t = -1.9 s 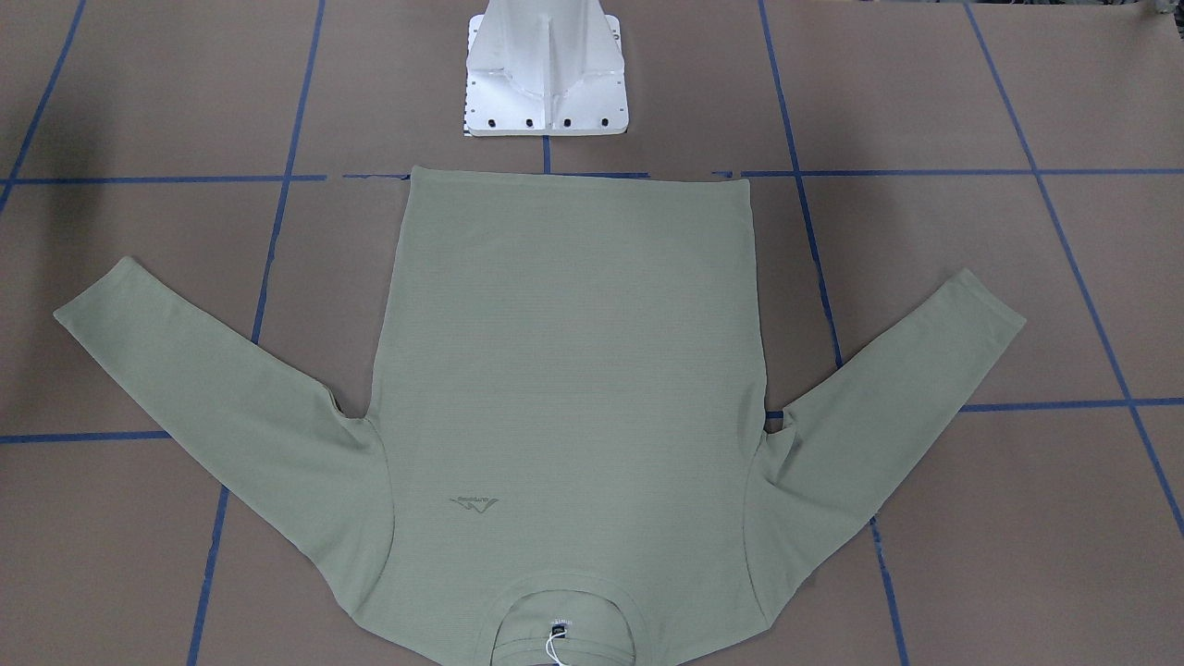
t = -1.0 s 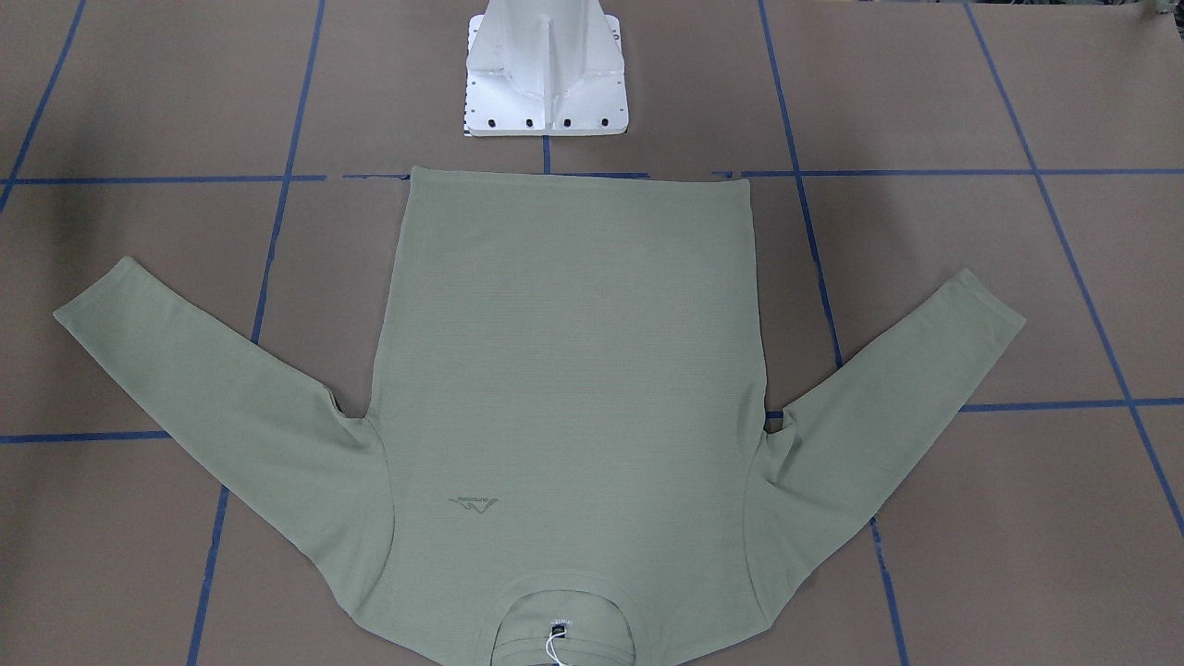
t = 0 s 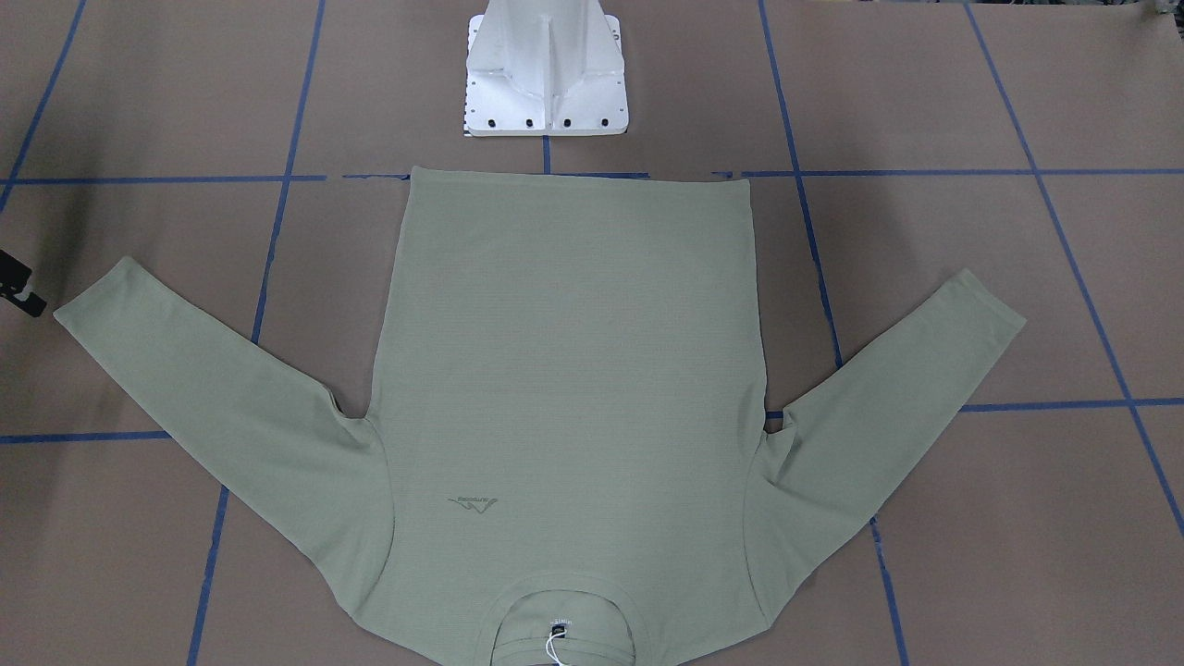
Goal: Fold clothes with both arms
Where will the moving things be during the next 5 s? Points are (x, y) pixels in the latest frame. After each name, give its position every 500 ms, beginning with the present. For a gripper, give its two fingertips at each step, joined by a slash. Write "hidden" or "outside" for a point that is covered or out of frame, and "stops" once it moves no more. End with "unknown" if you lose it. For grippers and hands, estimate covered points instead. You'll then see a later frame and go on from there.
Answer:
green long-sleeve shirt: (562, 420) (562, 420) (562, 420) (562, 420) (562, 420) (562, 420) (562, 420) (563, 420) (568, 420) (581, 421) (593, 421)
robot's right gripper: (43, 313)/outside (79, 317)/(28, 325) (88, 311)/(41, 317) (93, 310)/(49, 316) (94, 311)/(53, 317) (93, 311)/(53, 317) (91, 313)/(59, 317) (83, 312)/(82, 312) (122, 285)/(121, 285) (234, 299)/(232, 299) (382, 380)/(380, 379)

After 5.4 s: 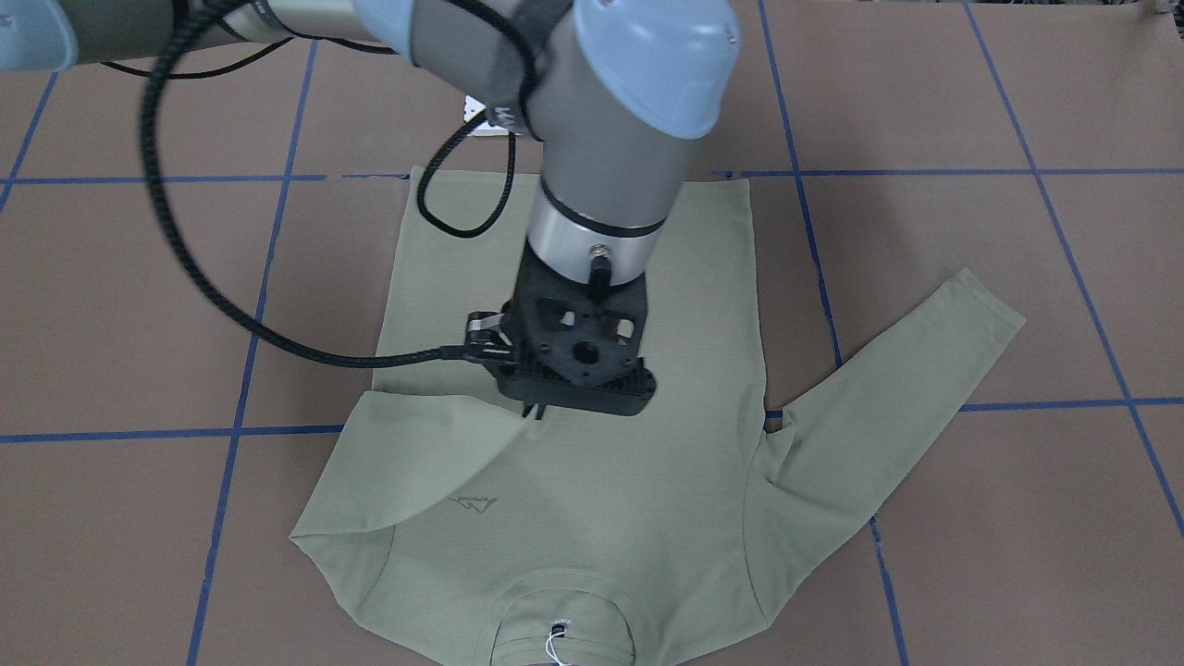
robot's left gripper: outside outside outside outside outside outside/(1180, 271) (1101, 297)/(1030, 268) (1038, 270)/(978, 241) (1011, 275)/(954, 246) (994, 289)/(939, 260) (975, 291)/(944, 275)
robot's right gripper: (527, 411)/(524, 411) (644, 398)/(642, 398) (683, 419)/(681, 419) (734, 439)/(690, 435) (712, 469)/(620, 456) (495, 494)/(393, 489) (204, 490)/(97, 504) (108, 467)/outside (102, 465)/outside stops

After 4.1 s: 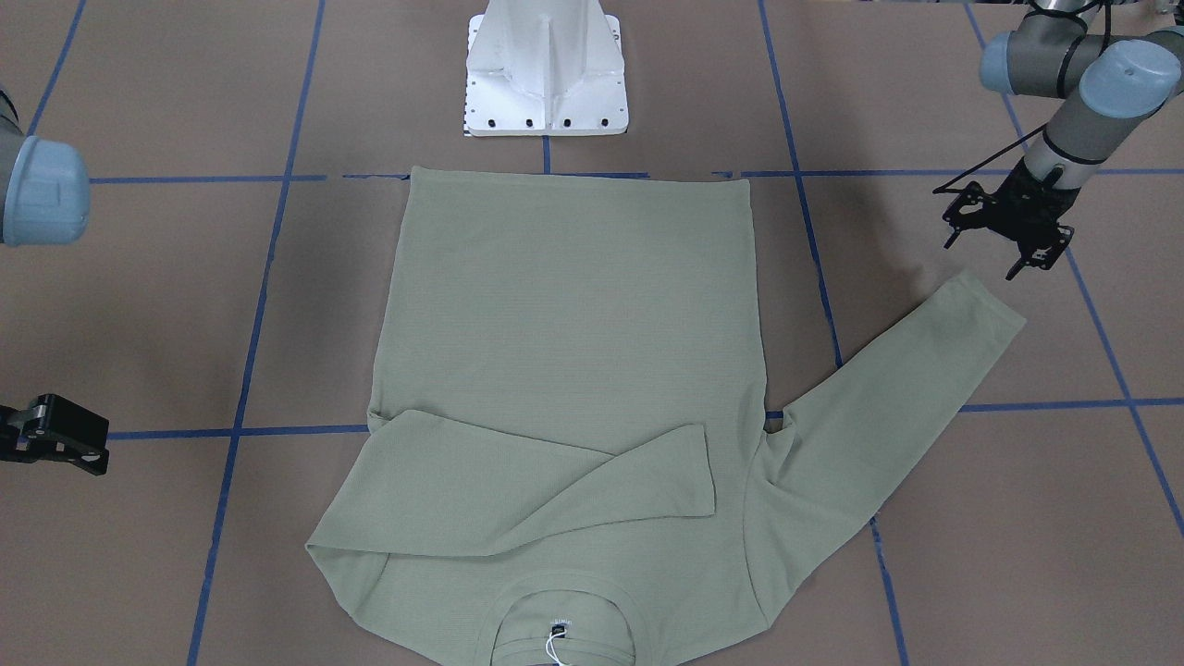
green long-sleeve shirt: (603, 422) (603, 422) (603, 422) (601, 424) (596, 429) (581, 428) (570, 426) stops
robot's left gripper: (1005, 277)/(949, 248) (990, 292)/(937, 264) (967, 288)/(951, 279) (962, 283)/(960, 282) (973, 358)/(970, 357) (860, 412)/(857, 412) (645, 451)/(642, 451) (518, 417)/(516, 417) (463, 401)/(460, 400) (496, 397)/(435, 378) (664, 443)/(590, 417)
robot's right gripper: (101, 465)/outside (100, 464)/outside (101, 464)/outside (95, 462)/outside (8, 445)/outside outside outside outside outside outside (90, 429)/outside

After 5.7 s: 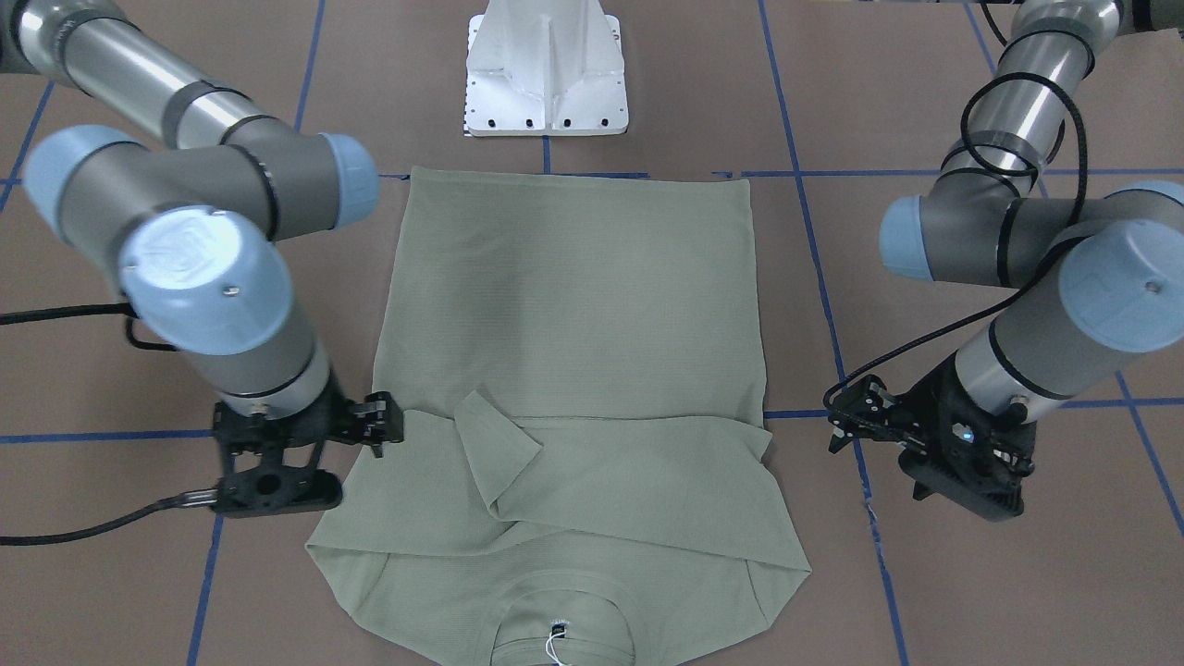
robot's left gripper: (906, 489)/(831, 446) (939, 481)/(866, 435) (942, 478)/(869, 432) (942, 478)/(869, 431) (942, 477)/(869, 431) (941, 476)/(868, 429) (940, 474)/(867, 426) stops
robot's right gripper: (370, 449)/(278, 457) (506, 436)/(432, 440) (533, 448)/(489, 452) (545, 450)/(508, 454) (549, 448)/(513, 451) (546, 448)/(512, 451) (532, 450)/(525, 451) (531, 451)/(531, 451) (492, 455)/(491, 455) (397, 466)/(396, 466) (379, 476)/(371, 478)

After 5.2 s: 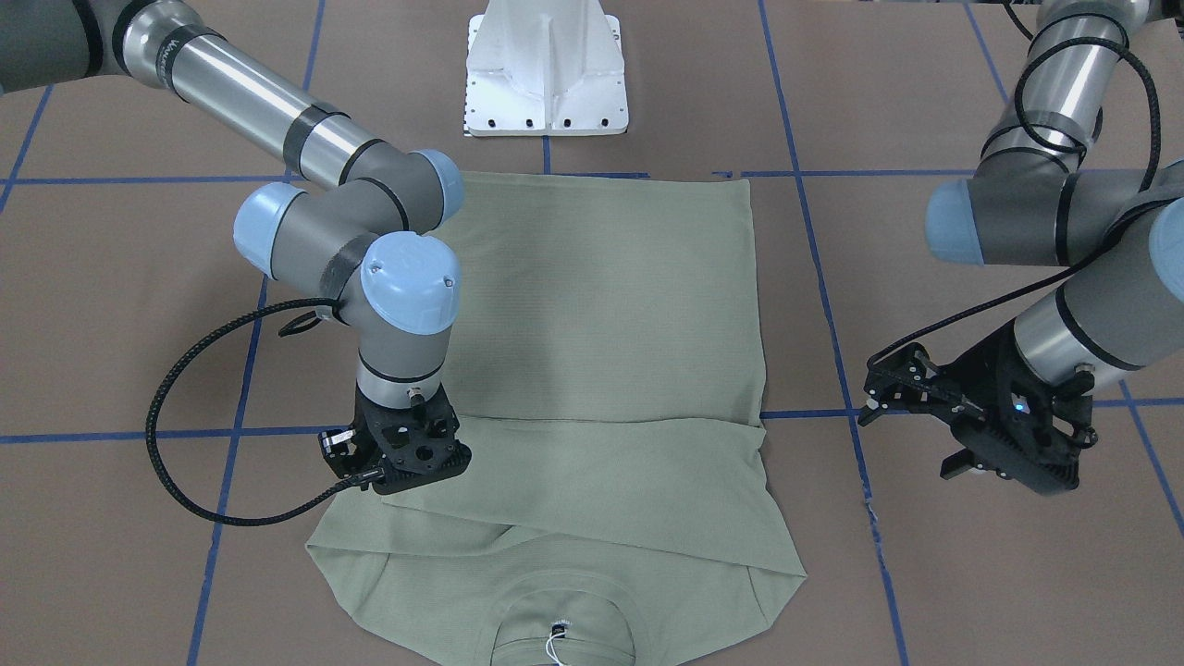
robot's left gripper: (937, 468)/(862, 419) (936, 408)/(859, 371) (890, 282)/(821, 259) (846, 218)/(796, 200) (784, 195)/(748, 188) (768, 200)/(733, 197) (753, 196)/(718, 192) (745, 194)/(711, 190) (727, 193)/(718, 192) (717, 183)/(715, 183) (704, 174)/(702, 173)
robot's right gripper: (403, 474)/(367, 484) (453, 418)/(376, 426) (425, 261)/(358, 257) (460, 155)/(408, 150) (445, 148)/(403, 150) (440, 155)/(398, 157) (440, 155)/(398, 157) (440, 155)/(398, 157) (440, 155)/(398, 157) (433, 162)/(392, 157) (422, 165)/(388, 151)

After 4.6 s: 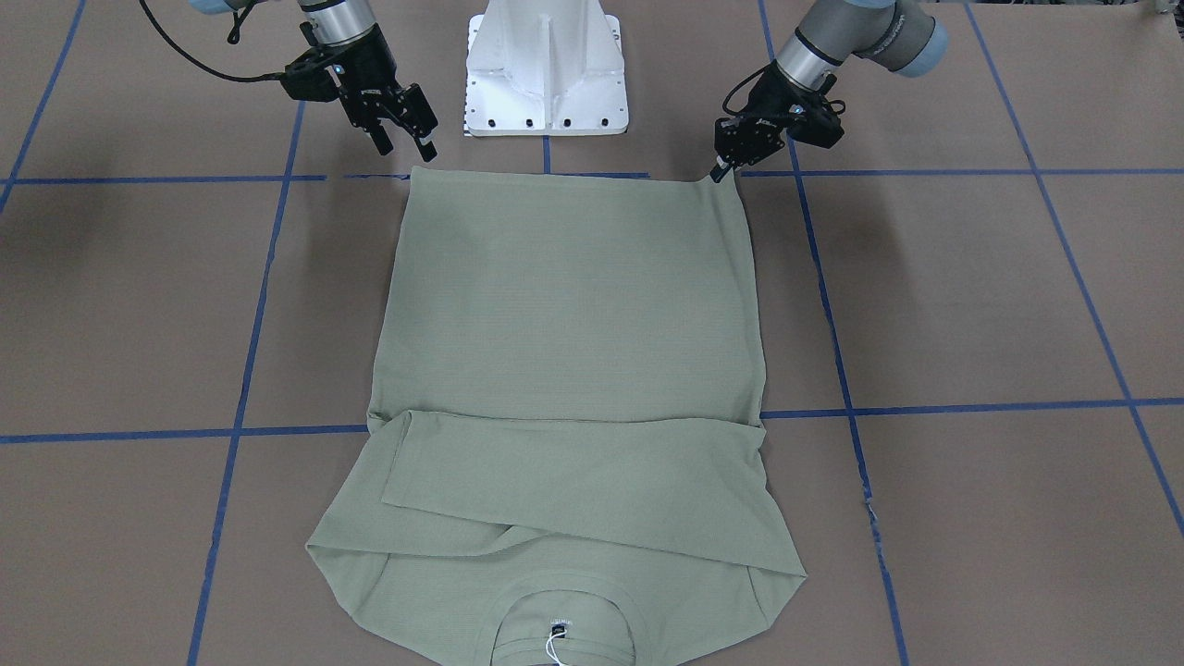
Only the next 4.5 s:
robot's left gripper: (715, 182)/(713, 182) (703, 173)/(701, 173) (700, 171)/(698, 171) stops
robot's right gripper: (431, 163)/(391, 157) (422, 166)/(388, 151) (430, 168)/(397, 156) (441, 171)/(407, 161) (439, 179)/(405, 170) (437, 184)/(405, 175) (446, 183)/(420, 176) (428, 183)/(428, 183) (424, 175)/(420, 174) (446, 174)/(408, 161)

